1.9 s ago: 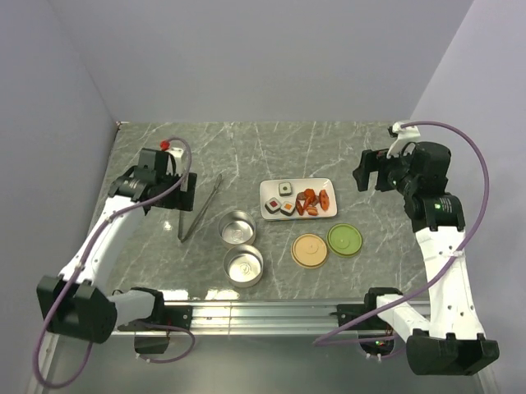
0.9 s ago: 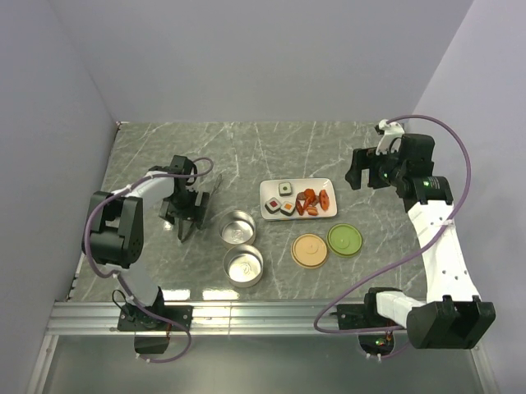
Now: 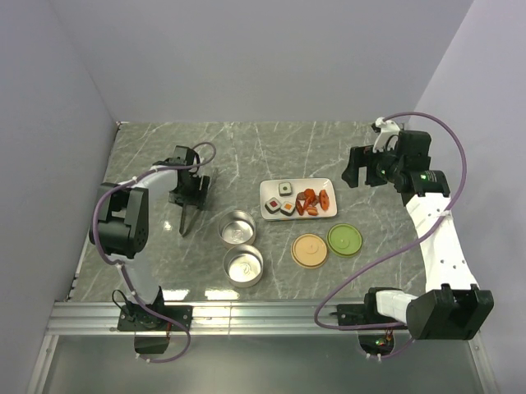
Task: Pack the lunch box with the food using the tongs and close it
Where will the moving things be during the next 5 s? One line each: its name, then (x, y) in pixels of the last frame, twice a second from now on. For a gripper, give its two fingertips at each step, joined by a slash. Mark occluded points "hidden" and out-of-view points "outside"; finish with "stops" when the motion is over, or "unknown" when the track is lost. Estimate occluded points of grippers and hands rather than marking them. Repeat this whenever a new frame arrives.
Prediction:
metal tongs: (196, 202) (193, 198) (208, 191) (226, 187) (236, 193) (238, 198) stops
robot's left gripper: (184, 206)/(203, 209) (189, 202)/(199, 205) (201, 181)/(206, 183) (222, 184)/(226, 187) (238, 195)/(241, 199) (241, 205)/(243, 208) (241, 205)/(243, 210) (240, 204)/(243, 211) (240, 206)/(243, 211) (240, 207)/(243, 213) (238, 212)/(241, 217)
robot's right gripper: (343, 175)/(369, 171) (331, 178)/(355, 171) (308, 175)/(330, 165) (287, 193)/(295, 160) (259, 213)/(252, 183) (250, 208)/(244, 190) (249, 199)/(247, 192) stops

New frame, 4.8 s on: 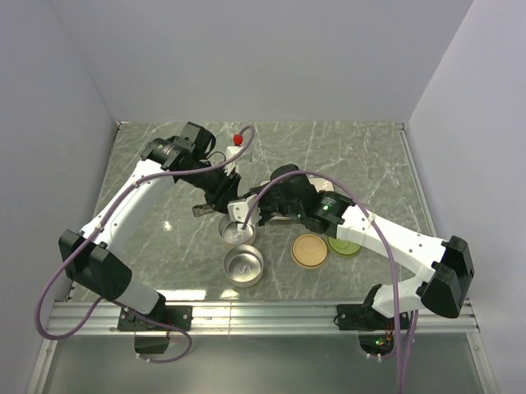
metal tongs: (240, 198) (241, 199) (239, 186) (240, 181) (246, 180) (250, 180) (253, 179) (256, 182) (257, 182) (254, 174) (232, 191)
sushi roll with green centre: hidden hidden hidden (285, 189) (285, 189) (285, 189) (285, 189) (285, 189) (285, 187) (286, 176) (270, 187)
robot's left gripper: (239, 209)/(242, 215) (239, 213)/(241, 217) (233, 199)/(236, 203) (224, 188)/(231, 197) (231, 184)/(238, 195) (232, 180)/(237, 194) (239, 179)/(242, 193) (242, 180)/(245, 192) (241, 183)/(243, 192) (241, 177)/(244, 186) (216, 187)/(220, 197)
robot's right gripper: (251, 198)/(250, 190) (252, 198)/(250, 191) (263, 203)/(264, 169) (309, 205)/(326, 176) (321, 209)/(342, 192) (318, 205)/(338, 192) (319, 202)/(338, 191) (319, 201)/(338, 191) stops

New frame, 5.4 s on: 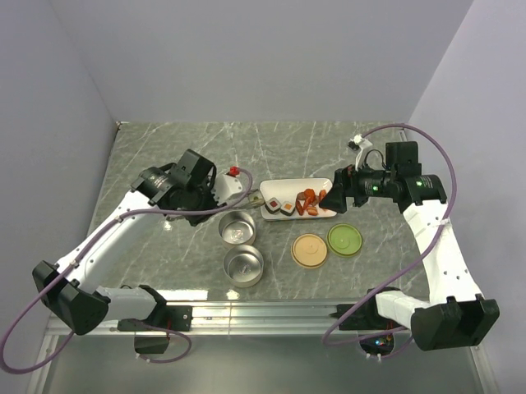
metal tongs: (214, 207) (205, 220) (203, 222) (203, 220) (221, 196) (237, 194) (241, 199) (243, 199) (243, 196) (242, 192) (218, 194)
sushi roll with green centre: (256, 199) (241, 214) (238, 217) (235, 225) stops
sushi roll with red centre: (273, 205) (273, 205) (273, 205) (273, 205) (273, 205) (273, 205) (273, 205) (273, 205) (274, 200) (276, 193) (259, 188)
robot's left gripper: (202, 210)/(206, 220) (190, 224)/(194, 233) (188, 226)/(192, 235) (187, 222)/(193, 234) (202, 196)/(209, 209) (226, 197)/(231, 208) (224, 201)/(229, 213) (227, 200)/(231, 212) (227, 201)/(230, 210) (228, 196)/(231, 204) (201, 198)/(206, 207)

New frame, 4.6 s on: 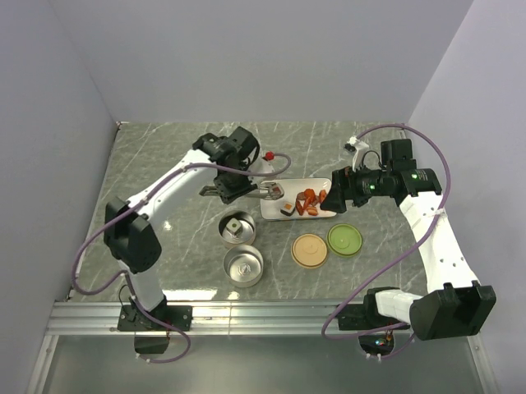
metal tongs: (242, 191) (213, 198) (202, 224) (203, 228) (206, 225) (217, 204) (236, 196) (255, 200) (260, 203) (260, 202) (248, 194)
sushi roll with red centre: (276, 191) (255, 191) (244, 219) (243, 228) (243, 231) (244, 234) stops
sushi roll with orange centre: (288, 209) (288, 209) (288, 209) (288, 209) (288, 209) (288, 209) (288, 209) (288, 209) (288, 208) (287, 207) (281, 191)
robot's left gripper: (226, 194)/(230, 203) (197, 205)/(202, 215) (186, 231)/(191, 240) (188, 234)/(192, 243) (189, 233)/(195, 244) (195, 209)/(202, 222) (226, 197)/(232, 210) (240, 203)/(246, 216) (245, 207)/(251, 218) (244, 207)/(249, 216) (237, 194)/(242, 203)

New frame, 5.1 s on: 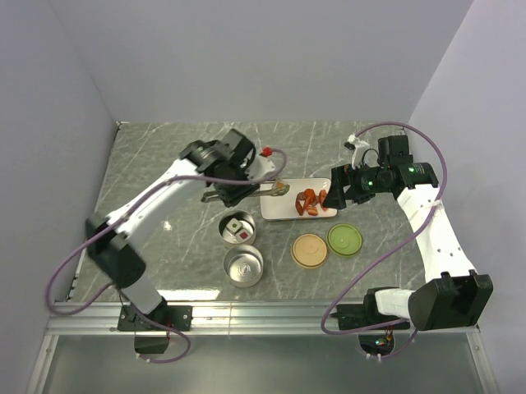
metal tongs: (246, 193) (205, 219) (200, 232) (201, 233) (209, 203) (243, 174) (271, 184) (279, 193) stops
sushi roll with orange centre: (279, 188) (244, 208) (236, 223) (233, 227) stops
robot's left gripper: (231, 195)/(236, 205) (191, 220)/(197, 231) (185, 234)/(191, 244) (186, 232)/(192, 245) (196, 204)/(203, 218) (229, 173)/(236, 186) (257, 187)/(263, 199) (263, 197)/(269, 208) stops
robot's right gripper: (324, 204)/(343, 197) (324, 204)/(344, 197) (324, 204)/(345, 197) (324, 204)/(344, 197) (324, 205)/(344, 198) (326, 204)/(347, 196) (331, 198)/(353, 190) (336, 192)/(360, 188) stops

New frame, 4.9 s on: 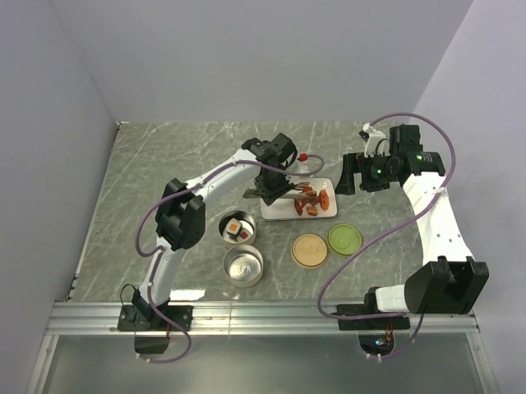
metal tongs: (280, 193) (279, 186) (242, 201) (214, 234) (206, 247) (207, 243) (243, 201) (265, 197) (286, 196) (293, 198) (296, 198)
orange-red shrimp: (307, 195) (308, 186) (281, 199) (259, 231) (248, 252) (247, 264) stops
robot's left gripper: (266, 197)/(270, 205) (265, 190)/(270, 199) (229, 206)/(233, 215) (201, 237)/(204, 248) (191, 252)/(194, 265) (193, 245)/(196, 261) (228, 202)/(234, 216) (250, 202)/(256, 214) (271, 198)/(277, 210) (279, 201)/(285, 213) (282, 203)/(287, 212)
robot's right gripper: (336, 191)/(359, 187) (336, 191)/(359, 187) (337, 192)/(359, 188) (338, 194)/(361, 190) (339, 194)/(362, 190) (338, 194)/(362, 190) (338, 192)/(361, 188) (339, 188)/(363, 185) (344, 181)/(369, 179) (348, 176)/(372, 175) (348, 176)/(372, 175)

